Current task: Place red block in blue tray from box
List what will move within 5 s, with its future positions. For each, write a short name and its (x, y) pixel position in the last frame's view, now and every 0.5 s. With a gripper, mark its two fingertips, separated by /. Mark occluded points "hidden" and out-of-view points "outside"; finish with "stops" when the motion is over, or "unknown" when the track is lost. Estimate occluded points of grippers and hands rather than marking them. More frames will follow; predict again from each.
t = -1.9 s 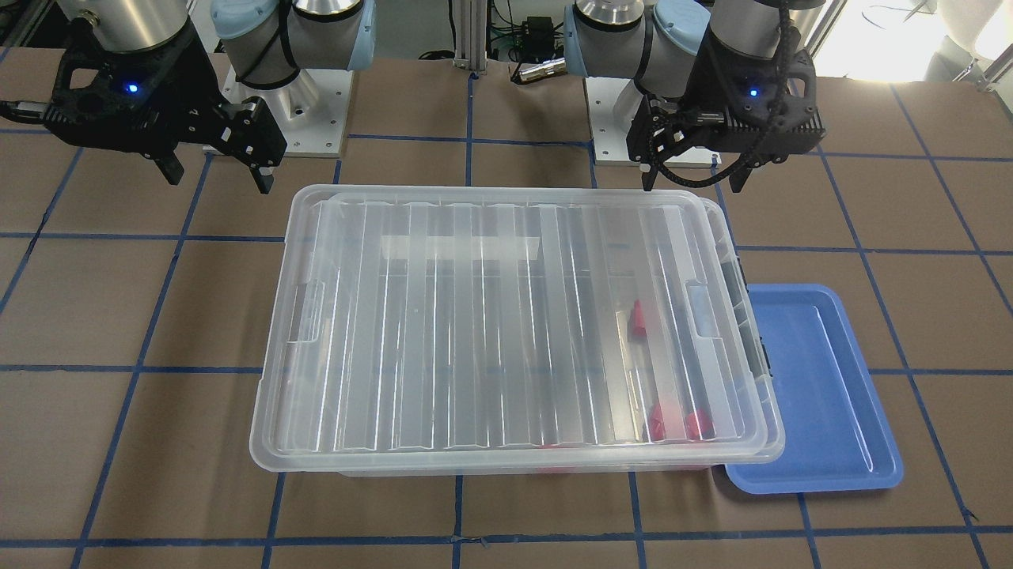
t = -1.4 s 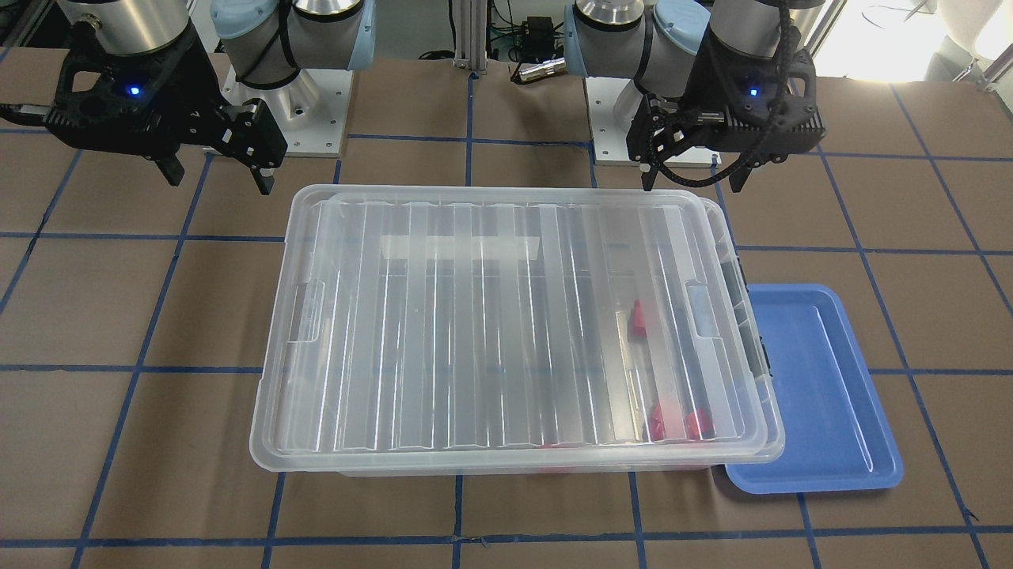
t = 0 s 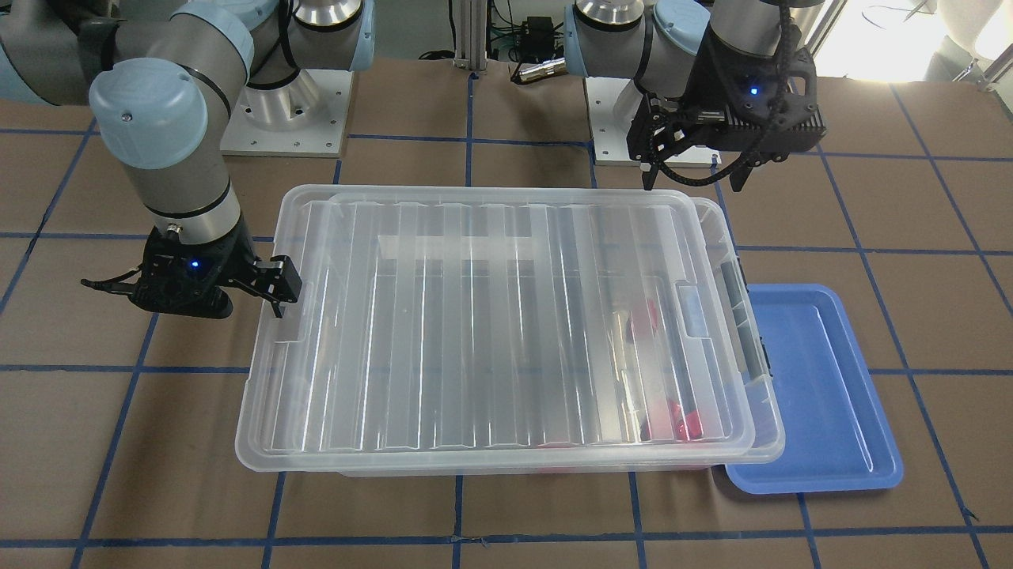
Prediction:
clear plastic lid: (492, 322) (435, 322) (377, 321) (359, 321) (351, 321) stops
robot's left gripper: (729, 187)/(649, 186) (729, 187)/(650, 186) (729, 187)/(649, 186) (725, 198)/(649, 192) (707, 250)/(640, 239) (692, 265)/(631, 256) (681, 269)/(624, 270) (670, 281)/(616, 283) (665, 286)/(613, 290) (663, 293)/(611, 297) (661, 305)/(610, 309)
robot's right gripper: (280, 310)/(209, 302) (217, 310)/(144, 301) (160, 309)/(84, 296) (127, 302)/(49, 290) (162, 289)/(81, 284) (233, 214)/(147, 213) (268, 202)/(184, 197) (276, 203)/(192, 198) (264, 207)/(179, 199) (265, 211)/(181, 203) (265, 215)/(180, 208)

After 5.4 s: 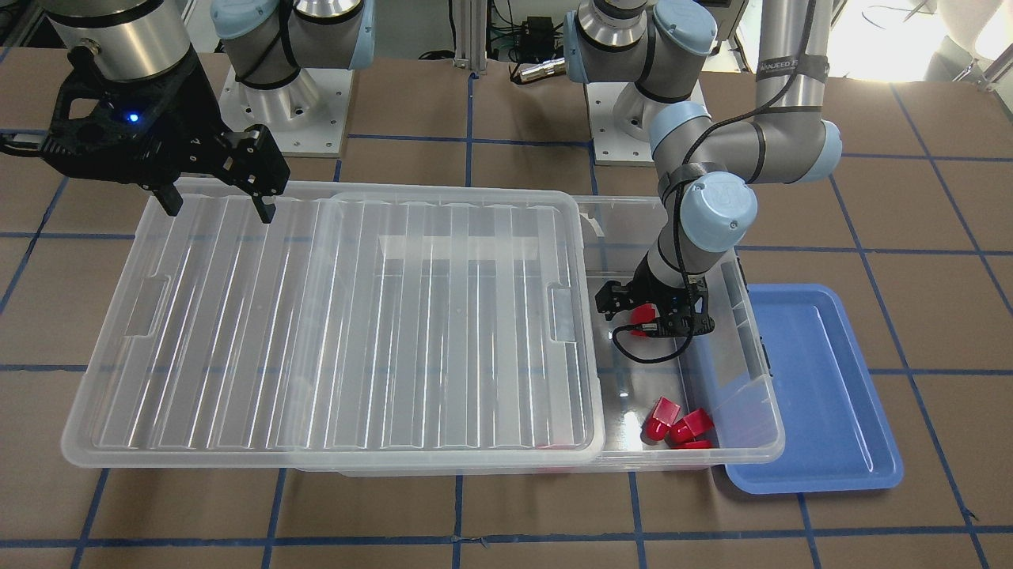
clear plastic lid: (348, 321) (348, 321) (348, 321) (348, 321) (348, 321) (348, 321) (348, 321) (348, 321) (348, 321) (365, 321) (404, 321)
red block: (643, 318) (642, 320) (641, 323) (658, 310) (699, 303) (754, 325) (809, 347) (801, 354) (790, 360) stops
robot's left gripper: (659, 311)/(608, 315) (657, 316)/(609, 318) (643, 320)/(622, 320) (662, 314)/(640, 315) (721, 284)/(697, 284) (824, 298)/(802, 296) (818, 345)/(797, 343) (800, 358)/(781, 356) (830, 353)/(781, 350) (849, 314)/(784, 311) (760, 274)/(687, 273)
robot's right gripper: (267, 216)/(181, 209) (266, 216)/(181, 209) (266, 216)/(181, 209) (266, 216)/(181, 209) (258, 219)/(173, 211) (204, 224)/(117, 216) (109, 226)/(19, 222) (90, 251)/(14, 245) (116, 271)/(45, 266) (127, 272)/(59, 268) (181, 280)/(114, 278)

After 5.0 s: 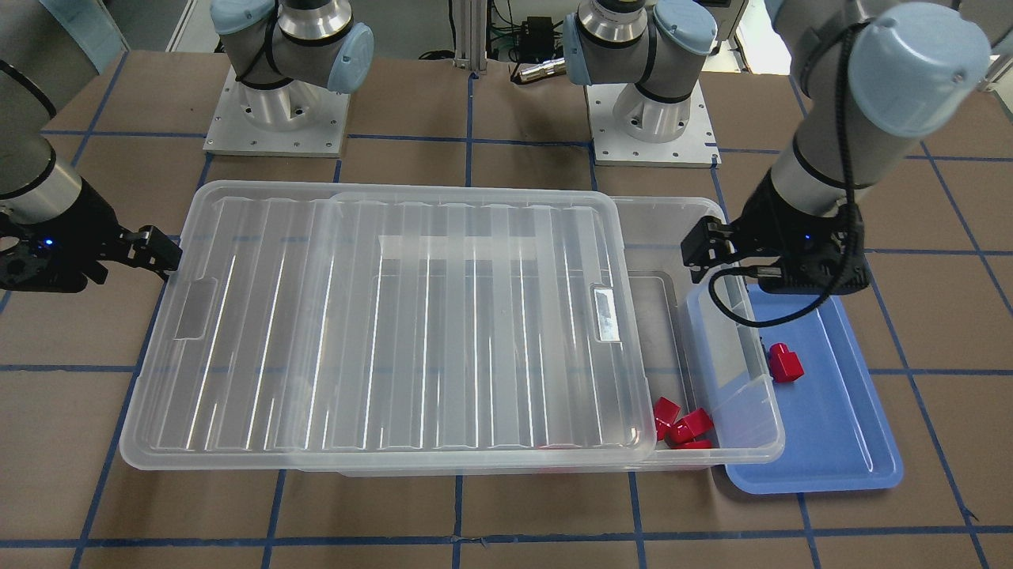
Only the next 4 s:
clear plastic lid: (397, 321) (472, 322) (485, 322) (491, 322) stops
robot's left gripper: (768, 278)/(696, 277) (709, 247)/(634, 241) (720, 230)/(644, 223) (723, 217)/(647, 210) (725, 217)/(649, 210) (731, 213)/(654, 206) (735, 211)/(658, 205) (735, 206)/(658, 200) (733, 199)/(656, 192)
robot's right gripper: (174, 279)/(108, 277) (247, 286)/(179, 287) (266, 284)/(198, 287) (247, 245)/(169, 246) (260, 176)/(175, 172) stops

